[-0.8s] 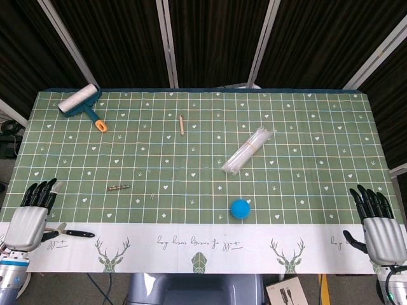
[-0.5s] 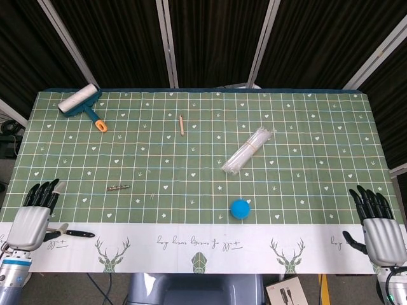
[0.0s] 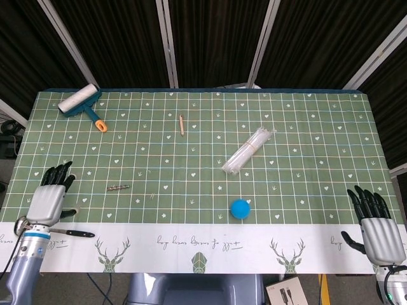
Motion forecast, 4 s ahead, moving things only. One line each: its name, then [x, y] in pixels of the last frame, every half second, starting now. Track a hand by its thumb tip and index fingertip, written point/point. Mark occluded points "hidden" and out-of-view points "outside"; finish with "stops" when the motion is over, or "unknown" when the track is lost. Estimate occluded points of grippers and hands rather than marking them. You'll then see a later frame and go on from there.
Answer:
metal drill bit: [118, 187] [118, 187] [118, 187] [118, 187] [120, 187] [128, 184] [143, 188] [149, 191] [154, 192]
left robot hand: [78, 208]/[74, 176] [111, 193]/[109, 174] [123, 190]/[122, 177] [126, 191]/[127, 179] [128, 190]/[129, 182] [137, 186]/[135, 180] [148, 189]/[148, 183] [153, 191]/[154, 186] [156, 192]/[158, 188]

